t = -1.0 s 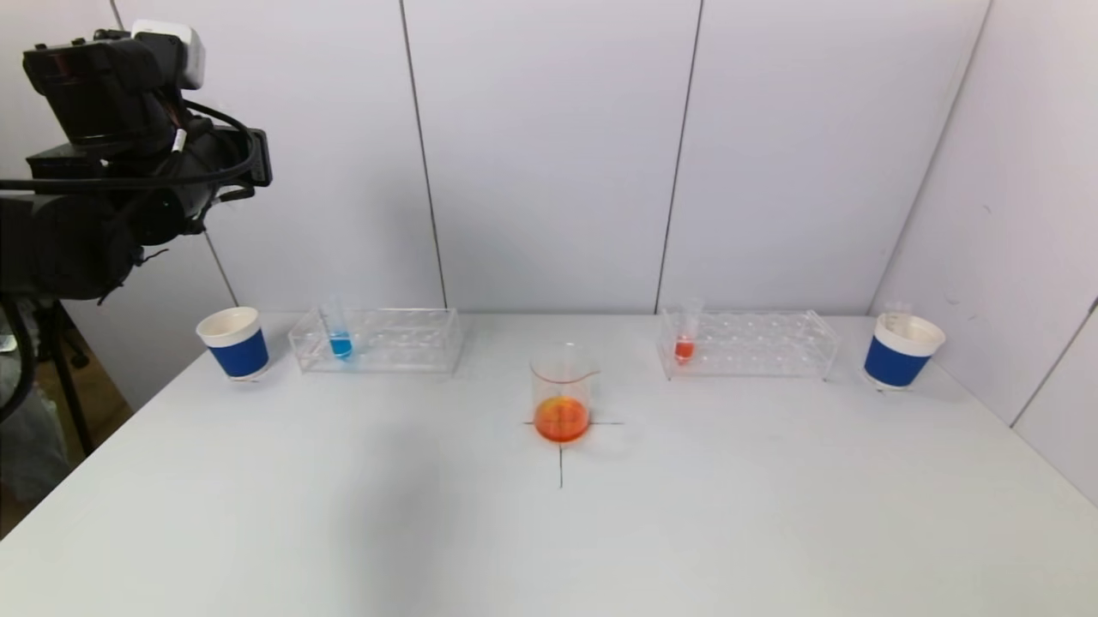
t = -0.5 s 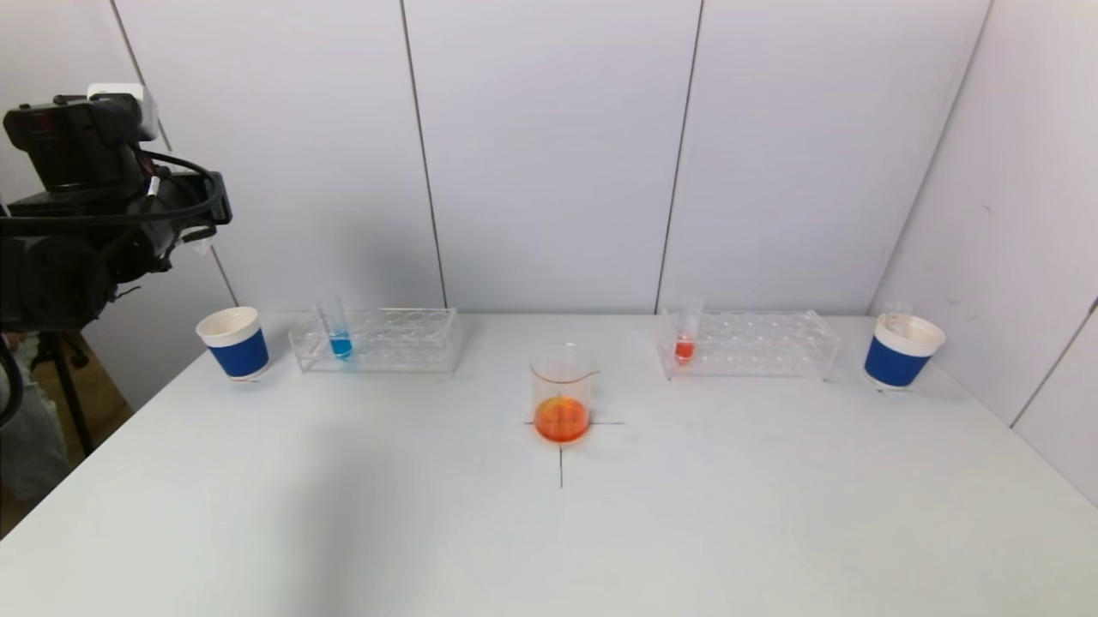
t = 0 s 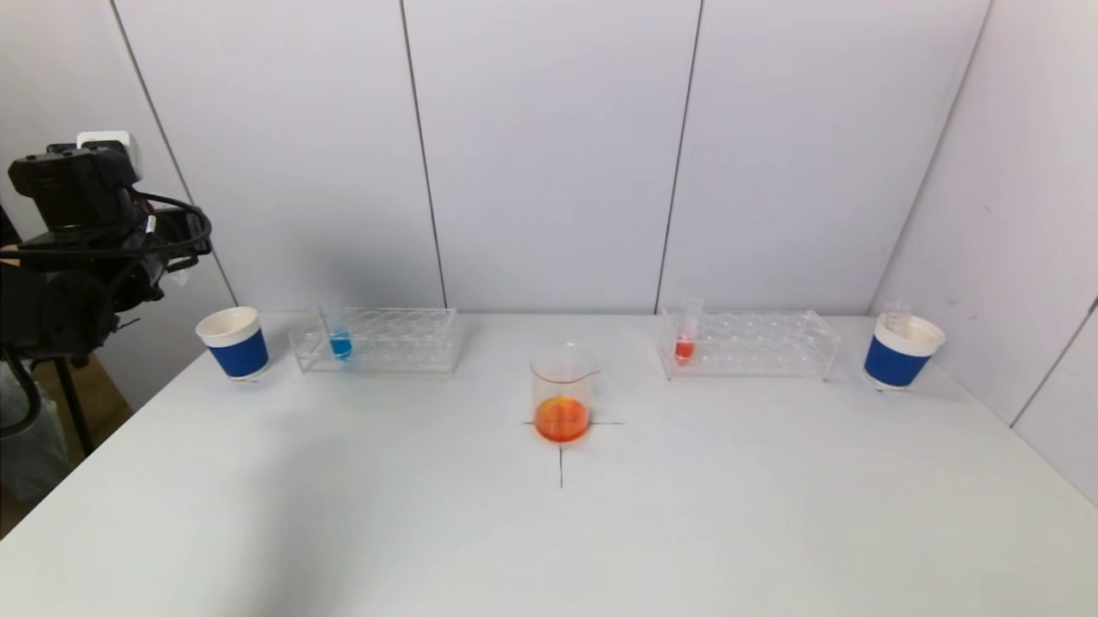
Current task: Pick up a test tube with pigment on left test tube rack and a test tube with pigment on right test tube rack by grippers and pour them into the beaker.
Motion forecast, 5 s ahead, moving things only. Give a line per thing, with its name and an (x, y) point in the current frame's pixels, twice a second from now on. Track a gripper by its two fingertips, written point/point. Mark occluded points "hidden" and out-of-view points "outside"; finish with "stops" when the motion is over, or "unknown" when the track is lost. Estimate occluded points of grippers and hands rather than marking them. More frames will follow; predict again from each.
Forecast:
empty clear test tube: (172, 249) (191, 275) (209, 300) (220, 314) hidden hidden hidden hidden hidden (235, 333) (235, 333)
robot's left gripper: (145, 214)/(168, 211) (162, 240)/(184, 238) (184, 264)/(203, 261) (196, 279)/(215, 276) (201, 289)/(219, 286) (203, 292)/(221, 289) (203, 292)/(222, 289) (187, 293)/(237, 286) (173, 293)/(248, 281) (160, 268)/(240, 256) (178, 221)/(267, 213)

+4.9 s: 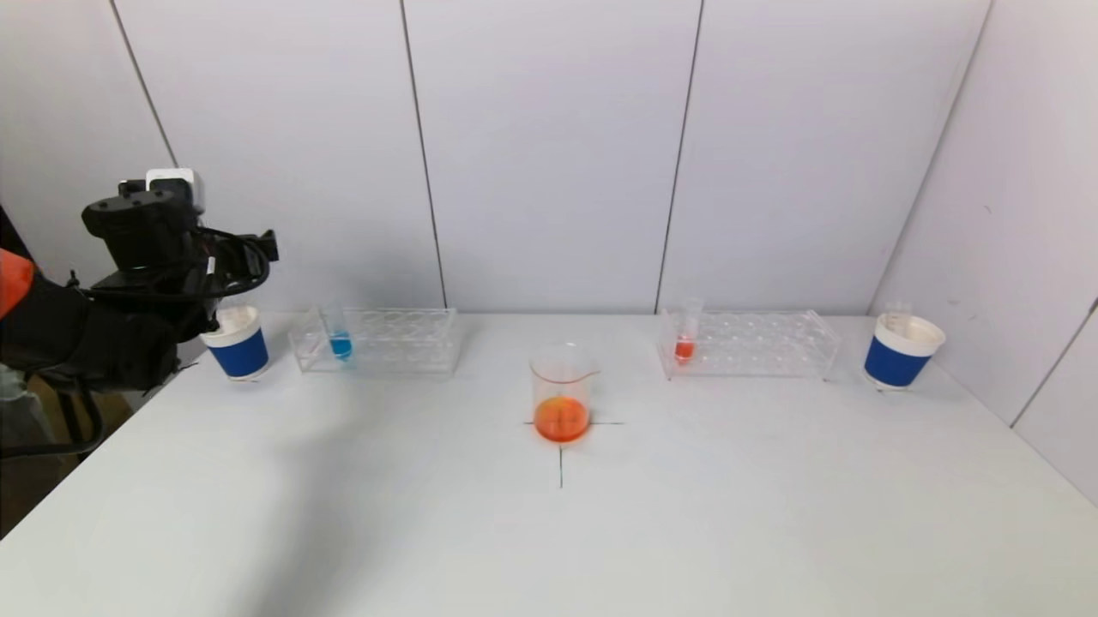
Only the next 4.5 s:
robot's left gripper: (177, 233)/(262, 224) (129, 195)/(237, 187) outside/(109, 202) outside outside outside outside outside stops

